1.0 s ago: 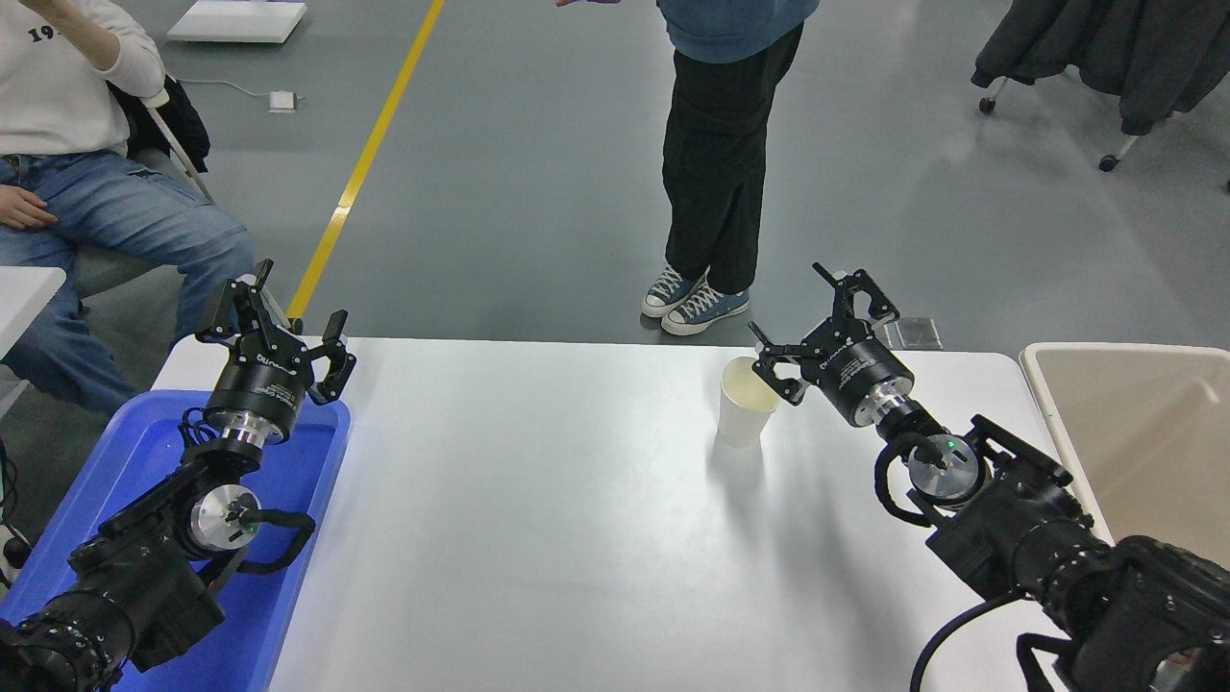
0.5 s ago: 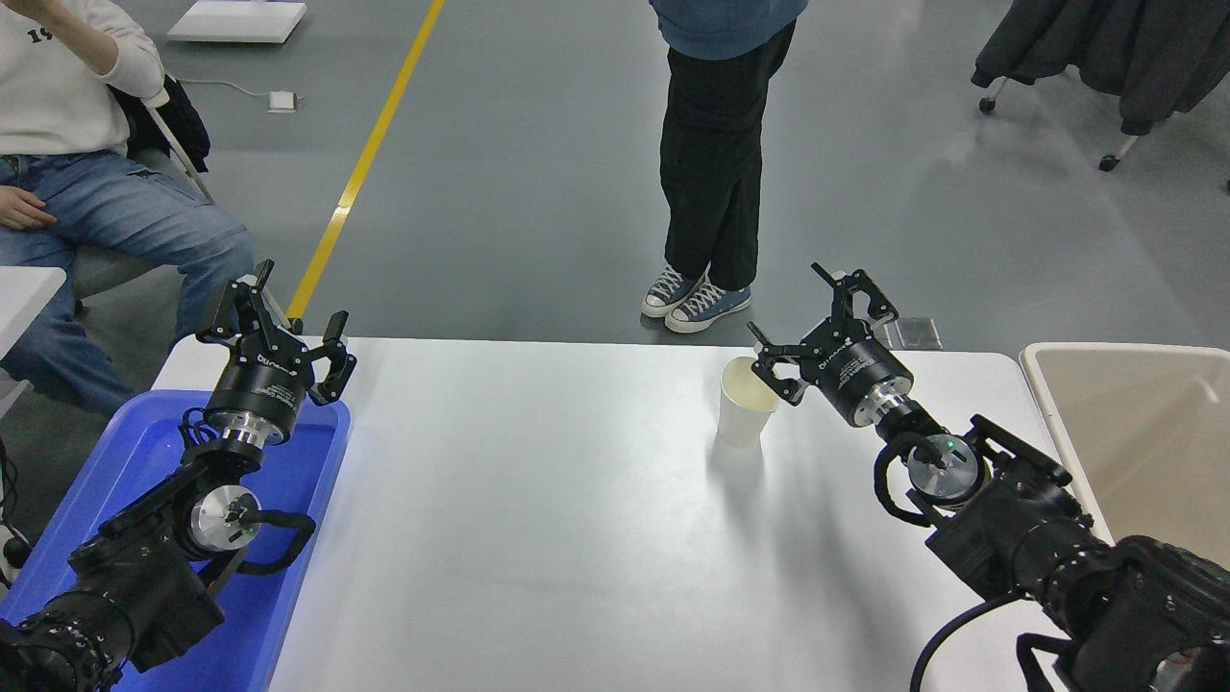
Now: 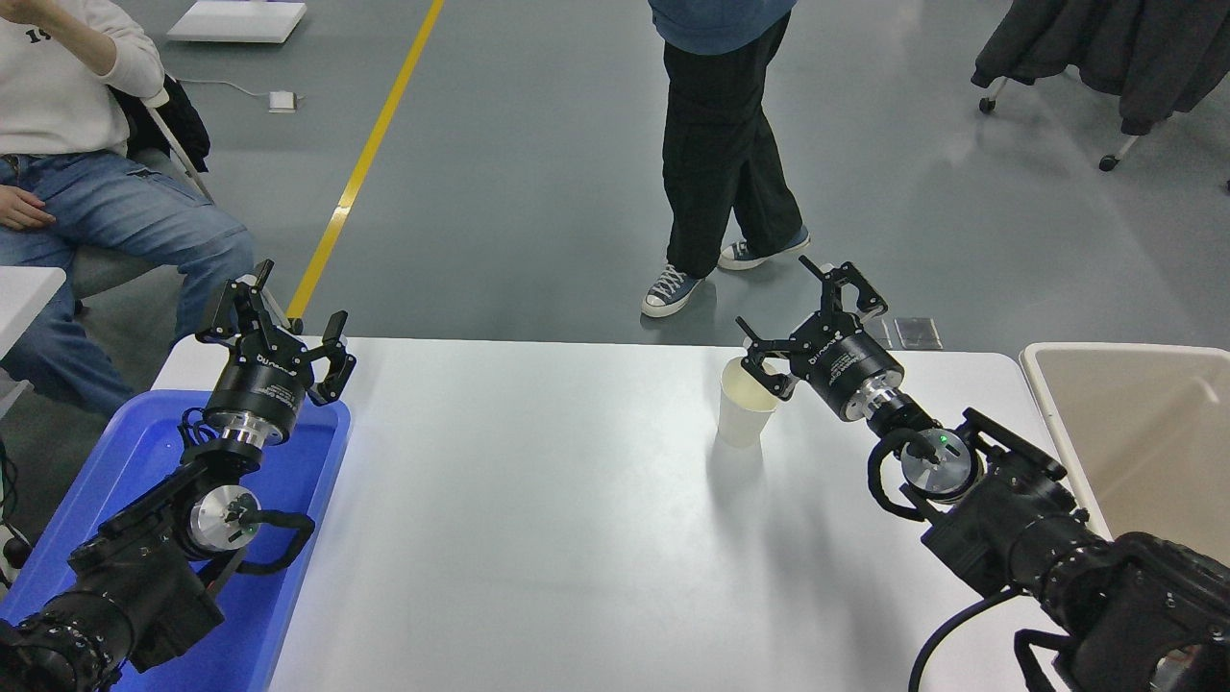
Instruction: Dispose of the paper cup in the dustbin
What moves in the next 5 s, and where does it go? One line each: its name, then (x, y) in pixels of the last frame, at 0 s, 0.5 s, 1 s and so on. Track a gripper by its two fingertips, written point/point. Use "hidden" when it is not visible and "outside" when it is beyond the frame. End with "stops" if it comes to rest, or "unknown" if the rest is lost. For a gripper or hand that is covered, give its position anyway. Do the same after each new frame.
white paper cup: (746, 402) (746, 402) (746, 402) (746, 402) (746, 402) (746, 402) (746, 402) (746, 402) (746, 402) (732, 401) (717, 394)
robot's right gripper: (802, 256)/(743, 311) (735, 252)/(686, 318) (686, 247)/(682, 325) (691, 289)/(736, 337) (725, 320)/(786, 341) (733, 358)/(795, 374) (740, 384)/(801, 400) (738, 390)/(789, 404) (745, 393)/(766, 399) (753, 399)/(753, 399) (738, 394)/(738, 394)

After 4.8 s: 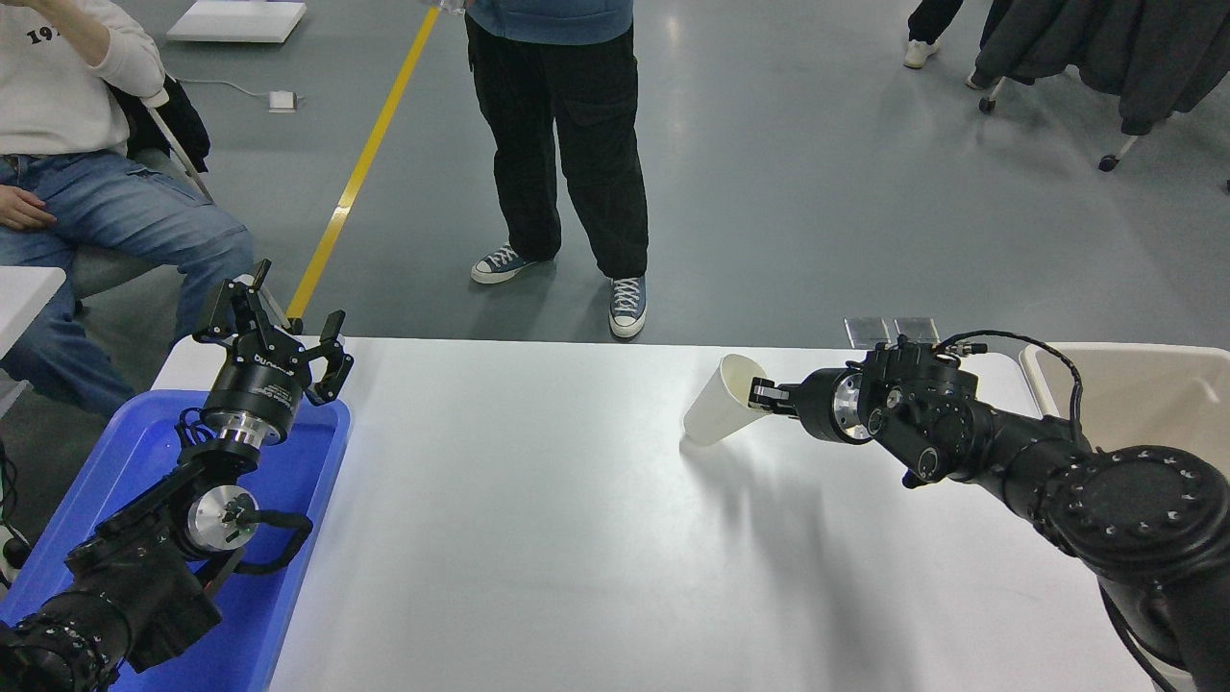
white paper cup: (725, 400) (706, 387) (756, 323) (827, 266) (1036, 262) (1213, 281) hidden (1220, 532) (1211, 554) (1191, 589) hidden
robot's right gripper: (747, 399)/(747, 399) (724, 380)/(724, 380) (760, 316)/(760, 316) (839, 263)/(839, 263) (1052, 259)/(1052, 259) outside outside outside (1227, 588)/(1227, 588) outside/(1207, 627) outside/(1226, 608)

